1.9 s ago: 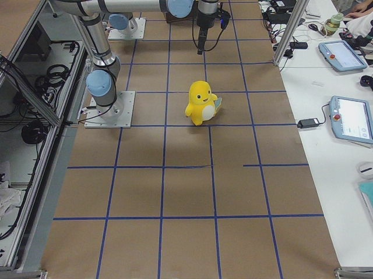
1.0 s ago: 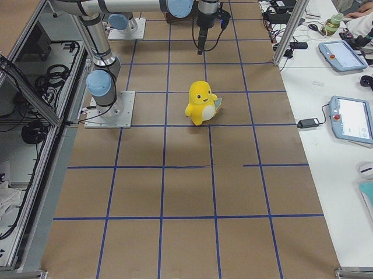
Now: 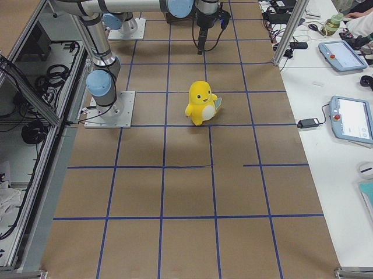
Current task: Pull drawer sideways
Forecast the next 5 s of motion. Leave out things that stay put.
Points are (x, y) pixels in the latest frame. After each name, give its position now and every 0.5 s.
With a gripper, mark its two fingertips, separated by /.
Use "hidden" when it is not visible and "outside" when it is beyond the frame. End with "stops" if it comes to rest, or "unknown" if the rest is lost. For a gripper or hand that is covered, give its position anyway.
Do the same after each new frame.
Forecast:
robot's left gripper: (194, 2)/(193, 16) outside/(193, 10) outside/(194, 6) outside/(193, 5) outside/(193, 2) outside/(193, 0) stops

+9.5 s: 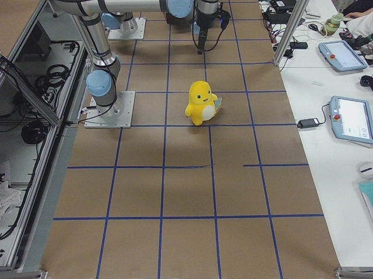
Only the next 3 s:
robot's left gripper: (198, 4)/(197, 7) (198, 4)/(197, 7) outside/(196, 10) outside/(195, 11) (197, 1)/(196, 13) outside/(198, 6) outside

